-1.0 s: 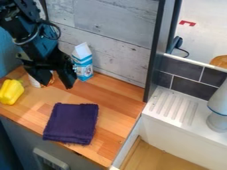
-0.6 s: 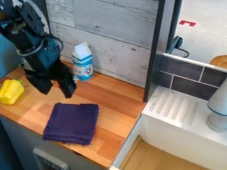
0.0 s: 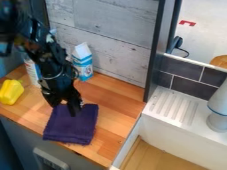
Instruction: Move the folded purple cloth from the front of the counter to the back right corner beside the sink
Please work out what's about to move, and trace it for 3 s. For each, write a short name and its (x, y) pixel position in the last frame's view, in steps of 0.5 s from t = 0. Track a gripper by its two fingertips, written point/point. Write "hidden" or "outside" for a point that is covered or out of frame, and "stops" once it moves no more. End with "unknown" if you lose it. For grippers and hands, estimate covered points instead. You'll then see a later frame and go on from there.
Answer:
folded purple cloth: (72, 124) (72, 124) (73, 123) (95, 109) (120, 98) (122, 97) (123, 96)
black robot gripper: (54, 108)/(73, 116) (57, 113)/(75, 123) (60, 117)/(76, 128) (81, 104)/(96, 113) (107, 93)/(122, 103) (104, 76)/(121, 84) (101, 59)/(120, 65)

